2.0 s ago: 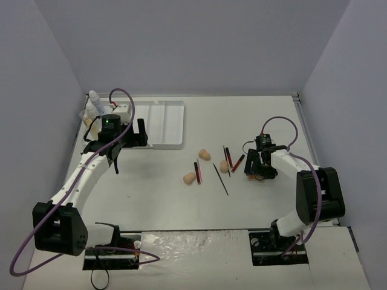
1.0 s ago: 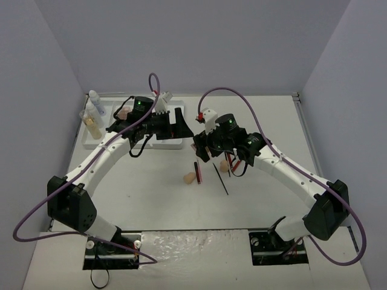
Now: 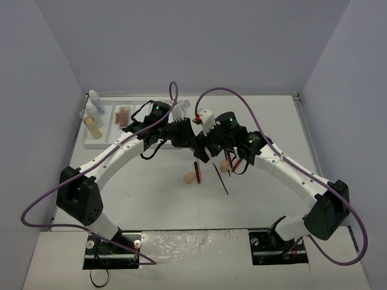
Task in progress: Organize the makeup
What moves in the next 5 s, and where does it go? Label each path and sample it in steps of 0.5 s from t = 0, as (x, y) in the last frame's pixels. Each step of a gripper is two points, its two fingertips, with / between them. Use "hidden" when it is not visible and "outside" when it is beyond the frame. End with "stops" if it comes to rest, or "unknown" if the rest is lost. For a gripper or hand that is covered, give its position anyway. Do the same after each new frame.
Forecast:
colorful eyeshadow palette: (197, 147) (188, 138) (132, 127) (117, 129) (119, 137) stops
beige makeup sponge: (189, 178) (189, 178) (189, 178) (189, 178) (189, 178) (189, 178) (189, 178) (189, 178) (189, 178) (185, 175) (160, 143)
robot's left gripper: (201, 147)/(202, 147) (189, 139)/(190, 139) (130, 128)/(131, 128) (115, 130)/(115, 129) (116, 134)/(117, 132) (115, 139)/(119, 127) (116, 137)/(124, 121) (169, 149)/(186, 150) (185, 174)/(196, 179) (189, 179)/(190, 179) (148, 127)/(149, 127)
robot's right gripper: (195, 155)/(204, 144) (193, 157)/(207, 141) (205, 153)/(222, 140) (214, 154)/(233, 142) (217, 152)/(237, 141) (218, 153)/(237, 142) (218, 153)/(237, 142) (218, 152)/(238, 142) (221, 149)/(241, 140) stops

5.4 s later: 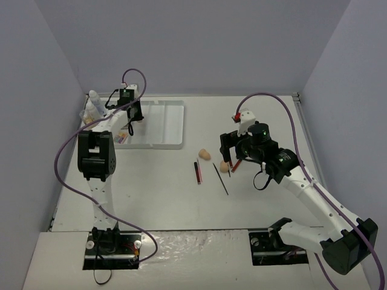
beige makeup sponge: (204, 155) (204, 155) (204, 155) (204, 155) (205, 155) (201, 144) (159, 128) (138, 122) stops
robot's left gripper: (140, 117)/(141, 117) (136, 111)/(147, 110) (145, 114)/(159, 114) (196, 147)/(209, 151) (199, 155)/(207, 157) (204, 153)/(204, 153) (148, 118)/(149, 118) (137, 127)/(142, 125) (135, 125)/(147, 121) (193, 143)/(206, 146) (219, 167)/(231, 171)
robot's right gripper: (221, 150)/(241, 141) (220, 152)/(240, 144) (220, 152)/(240, 143) (222, 152)/(242, 143) (222, 152)/(242, 144) (222, 152)/(242, 144) (221, 153)/(241, 145) (221, 154)/(241, 145) (220, 154)/(240, 146) (225, 150)/(245, 142) (231, 149)/(252, 141)

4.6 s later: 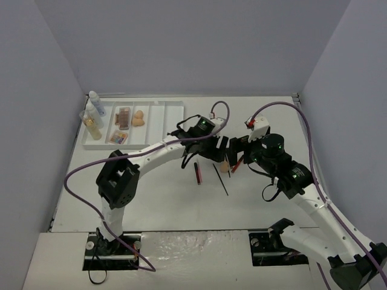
beige makeup sponge: (224, 166) hidden (222, 166) (206, 154) (139, 129) (140, 130) hidden (140, 128) stops
robot's left gripper: (211, 153)/(223, 158) (219, 169)/(230, 172) (223, 169)/(225, 170) (205, 153)/(206, 153) (140, 132)/(141, 132) (133, 134)/(143, 134) (162, 147)/(177, 146) (191, 173)/(201, 173) (194, 172)/(198, 172) (194, 173)/(199, 173) (194, 173)/(195, 173)

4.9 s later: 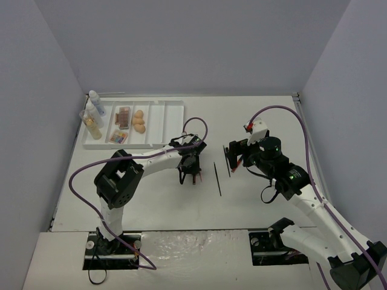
red lip gloss with black cap: (194, 173) (177, 155) (149, 117) (155, 121) stops
orange-red lip gloss with black cap: (238, 163) (238, 163) (238, 163) (238, 163) (238, 163) (241, 164) (241, 159) (223, 135) (213, 127) (209, 128) (202, 133)
robot's left gripper: (195, 173)/(196, 173) (173, 149)/(175, 149) (153, 117)/(154, 117) (153, 117)/(160, 117) (151, 112)/(163, 111) (175, 140)/(187, 142) (192, 148)/(204, 150) (207, 139)/(217, 140) (212, 138)/(220, 139) (217, 137)/(218, 137) (206, 143)/(207, 143)
robot's right gripper: (227, 154)/(247, 146) (226, 154)/(246, 147) (229, 153)/(249, 153) (236, 157)/(249, 160) (237, 161)/(247, 165) (241, 160)/(245, 162) (240, 147)/(241, 147) (222, 126)/(223, 127) (212, 120)/(213, 121) (210, 121)/(211, 121) (210, 128)/(223, 131)

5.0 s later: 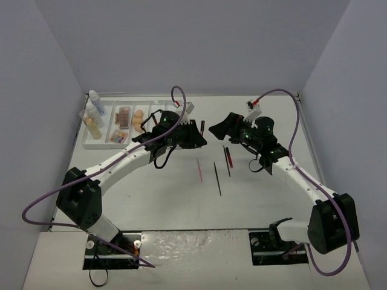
orange-red lip gloss with black cap: (202, 133) (164, 122) (152, 122) (150, 125) (150, 125) (150, 125) hidden hidden hidden (150, 125) (150, 125)
red lip gloss with black cap: (229, 158) (229, 158) (229, 158) (229, 158) (231, 157) (232, 156) (229, 150) (207, 132) (200, 131) (198, 131) (182, 127)
robot's left gripper: (205, 143)/(207, 143) (169, 129)/(171, 129) (153, 125)/(155, 125) (146, 127)/(159, 126) (129, 123)/(150, 122) (124, 133)/(145, 132) (147, 132)/(168, 131) (182, 132)/(199, 132) (191, 128)/(203, 128) (200, 128)/(202, 128) (196, 127)/(197, 127)
robot's right gripper: (210, 128)/(223, 131) (232, 134)/(251, 137) (234, 139)/(253, 142) (229, 151)/(242, 151) (230, 160)/(234, 160) (230, 160)/(232, 160) (231, 152)/(232, 152) (205, 140)/(206, 140) (199, 137)/(200, 137) (196, 138)/(197, 138) (196, 143)/(207, 142)

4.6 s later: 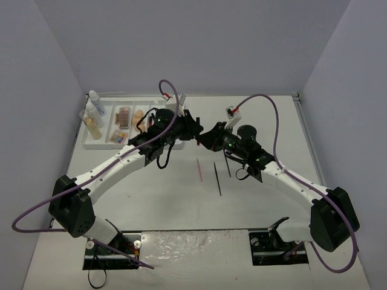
red lip gloss with black cap: (198, 131) (179, 127) (159, 122) (154, 125) (153, 127) (153, 127) (153, 127) (153, 127) (153, 127) (153, 127) hidden
thin pink makeup brush: (200, 170) (200, 170) (200, 170) (200, 170) (200, 170) (200, 170) (199, 169) (188, 153) (177, 138) (172, 128) (180, 130)
robot's left gripper: (201, 128)/(202, 128) (190, 126)/(192, 126) (158, 112)/(159, 112) (152, 123)/(158, 122) (167, 129)/(184, 128) (190, 167)/(200, 167) (200, 168)/(204, 168) (200, 168)/(200, 168) (178, 138)/(178, 138) (170, 127)/(174, 127) (177, 132)/(193, 132)
robot's right gripper: (196, 138)/(197, 138) (197, 144)/(210, 143) (214, 147)/(233, 145) (219, 149)/(239, 147) (224, 147)/(244, 145) (230, 145)/(250, 144) (231, 148)/(251, 147) (231, 150)/(251, 149) (230, 150)/(251, 149) (230, 156)/(250, 154) (230, 156)/(251, 155)

